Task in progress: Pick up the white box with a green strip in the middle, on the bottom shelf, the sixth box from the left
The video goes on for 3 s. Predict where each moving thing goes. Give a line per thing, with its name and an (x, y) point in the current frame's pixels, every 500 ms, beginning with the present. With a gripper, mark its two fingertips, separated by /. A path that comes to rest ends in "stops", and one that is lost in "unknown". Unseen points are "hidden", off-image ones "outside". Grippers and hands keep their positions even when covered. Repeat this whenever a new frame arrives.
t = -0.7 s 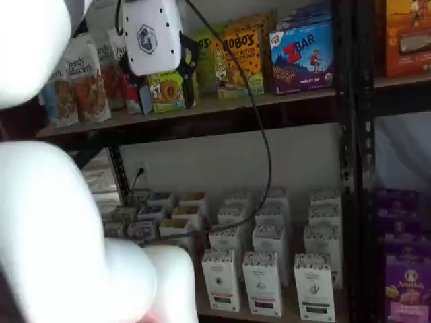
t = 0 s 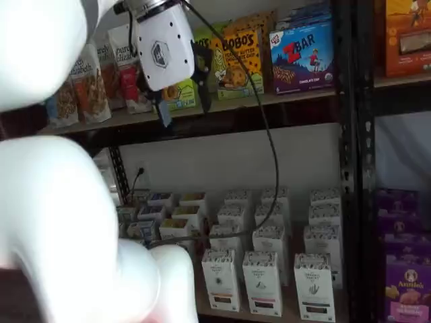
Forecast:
gripper: (169, 117)/(206, 105) (185, 143)/(220, 133) (196, 176)/(229, 170) (209, 211)/(239, 205) (229, 230)/(258, 225) (248, 251)/(276, 248) (266, 262)/(294, 260)

